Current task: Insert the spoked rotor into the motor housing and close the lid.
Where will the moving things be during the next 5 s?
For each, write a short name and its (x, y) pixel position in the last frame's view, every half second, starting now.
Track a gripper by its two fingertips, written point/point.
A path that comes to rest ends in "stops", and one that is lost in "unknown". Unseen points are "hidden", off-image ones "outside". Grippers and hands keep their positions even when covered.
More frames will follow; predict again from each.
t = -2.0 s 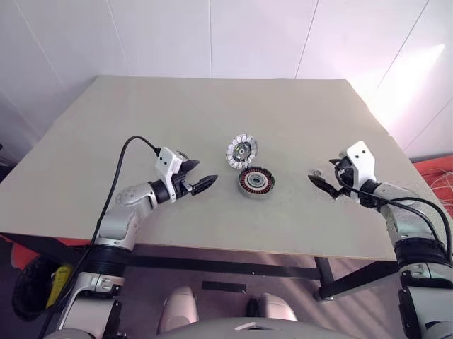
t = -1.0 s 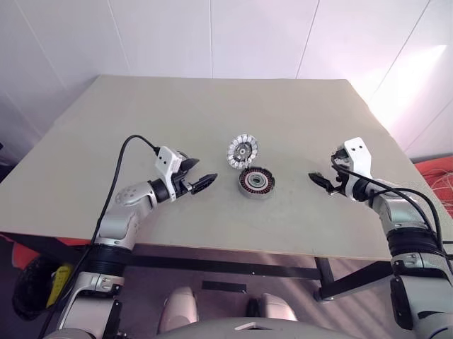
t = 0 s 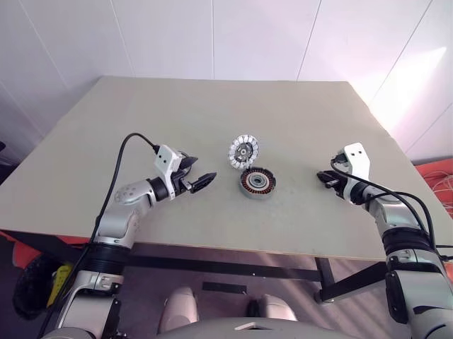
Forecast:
small metal gear: (319, 174) (284, 173) (252, 179) (255, 179) (256, 180) (256, 180) (260, 181) stops
left gripper: (198, 158)/(217, 173) (195, 157)/(214, 170) (192, 157)/(211, 169) (191, 156)/(211, 169) (191, 156)/(210, 168) stops
right gripper: (316, 174)/(320, 172) (282, 172)/(285, 169) (250, 179)/(253, 175) (253, 179)/(256, 176) (253, 180)/(257, 176) (253, 180)/(256, 175) (247, 184)/(260, 169) (248, 179)/(262, 163) (251, 174)/(264, 162) (256, 169)/(259, 167) (258, 172)/(260, 169)

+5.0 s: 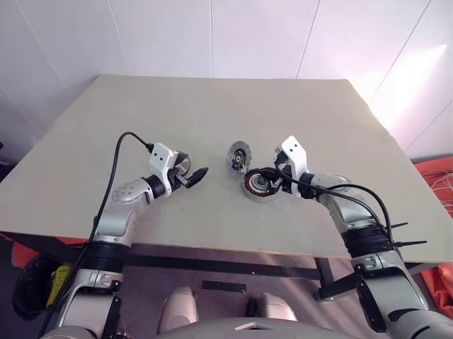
left gripper: (188, 154)/(209, 167) (189, 152)/(209, 165) (188, 152)/(209, 165) (188, 151)/(208, 165) (187, 151)/(208, 165) (187, 152)/(206, 165) (186, 151)/(206, 164) (185, 150)/(205, 163) (185, 149)/(205, 163) (184, 149)/(204, 163) (176, 153)/(196, 164)

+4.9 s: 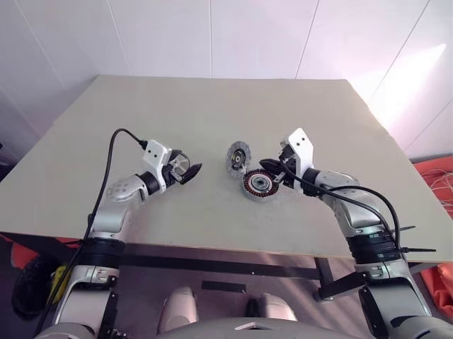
spoked rotor: (174, 164) (174, 164) (175, 164) (175, 163) (181, 159) (190, 151) (226, 154) (257, 163) (267, 174) (269, 178) (269, 180)
motor housing with copper coils: (260, 184) (260, 184) (260, 184) (260, 184) (260, 185) (262, 185) (262, 185) (263, 186) (266, 187) stops
round motor lid: (239, 158) (239, 158) (239, 158) (239, 158) (239, 158) (240, 158) (240, 158) (241, 158) (244, 159) stops
left gripper: (182, 150)/(202, 163) (152, 163)/(173, 167) (161, 163)/(174, 167) (170, 162)/(175, 166) (176, 160)/(178, 163) (182, 155)/(183, 157) (216, 156)/(218, 160) (247, 164)/(248, 168) (258, 173)/(259, 177) stops
right gripper: (259, 162)/(261, 160) (258, 167)/(260, 165) (258, 168)/(260, 165) (259, 168)/(261, 165) (264, 166)/(266, 163) (277, 161)/(280, 159) (293, 161)/(296, 159) (307, 163)/(309, 161) (315, 168)/(318, 166) (313, 169)/(316, 167) (311, 167)/(313, 164)

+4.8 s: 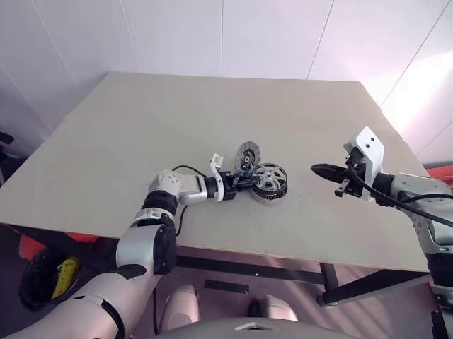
left gripper: (259, 177)/(260, 181) (262, 174)/(262, 178) (258, 171)/(258, 175) (243, 164)/(243, 168) (227, 156)/(228, 159) (224, 156)/(225, 159) (215, 146)/(217, 148) (213, 146)/(213, 148) (211, 146)/(211, 148) stops
right gripper: (310, 168)/(312, 165) (313, 165)/(315, 162) (313, 164)/(315, 161) (292, 172)/(294, 169) (265, 181)/(268, 179) (282, 179)/(284, 175) (290, 194)/(294, 180) (281, 195)/(286, 167) (285, 188)/(285, 161) (280, 193)/(272, 175) (277, 197)/(265, 186)

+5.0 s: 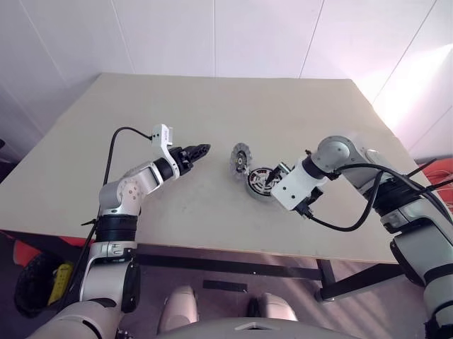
spoked rotor: (265, 182) (264, 182) (264, 182) (264, 182) (259, 184) (250, 181) (244, 179) (239, 178) stops
motor housing with copper coils: (264, 184) (263, 184) (263, 184) (263, 185) (258, 186) (249, 184) (244, 182) (238, 180) stops
round motor lid: (241, 162) (240, 161) (240, 161) (241, 169) (238, 174) (230, 155) (232, 151) (234, 147) (241, 145) stops
left gripper: (209, 144)/(210, 146) (209, 144)/(210, 146) (209, 144)/(210, 146) (209, 144)/(210, 146) (210, 145)/(211, 147) (210, 148)/(211, 150) (201, 147)/(202, 150) (192, 147)/(194, 150) (190, 145)/(192, 148) (193, 141)/(194, 143) (194, 141)/(194, 144)
right gripper: (277, 197)/(265, 186) (276, 197)/(266, 189) (276, 198)/(267, 189) (275, 200)/(268, 185) (268, 200)/(263, 184) (253, 196)/(251, 180) (238, 189)/(237, 179) (223, 182)/(222, 177) (212, 165)/(212, 163) (259, 181)/(248, 165) (261, 189)/(250, 175)

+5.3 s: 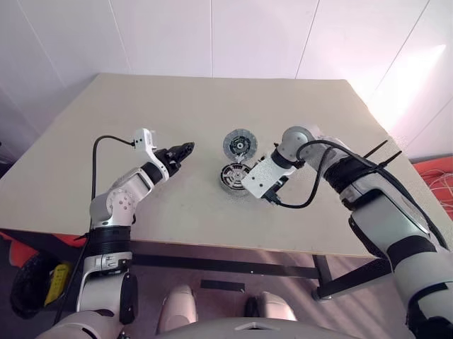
spoked rotor: (237, 177) (237, 177) (237, 177) (239, 177) (241, 177) (242, 177) (253, 180) (236, 181) (228, 183) (228, 185) (229, 187)
motor housing with copper coils: (237, 179) (237, 179) (237, 179) (239, 180) (239, 180) (241, 181) (252, 184) (235, 185) (227, 186) (228, 188) (229, 189)
round motor lid: (240, 145) (240, 145) (240, 145) (241, 145) (247, 145) (258, 153) (289, 177) (273, 181) (264, 182) stops
left gripper: (193, 142)/(194, 145) (193, 142)/(193, 145) (193, 142)/(193, 145) (193, 142)/(193, 145) (193, 142)/(194, 145) (194, 144)/(195, 147) (193, 148)/(194, 150) (189, 148)/(190, 150) (190, 150)/(191, 153) (197, 157)/(199, 160) (203, 166)/(205, 169)
right gripper: (253, 191)/(245, 182) (251, 188)/(245, 181) (251, 189)/(245, 181) (255, 192)/(245, 177) (256, 193)/(246, 176) (246, 191)/(246, 177) (249, 194)/(251, 183) (226, 190)/(229, 181) (221, 176)/(225, 165) (235, 144)/(243, 128) (270, 136)/(281, 113)

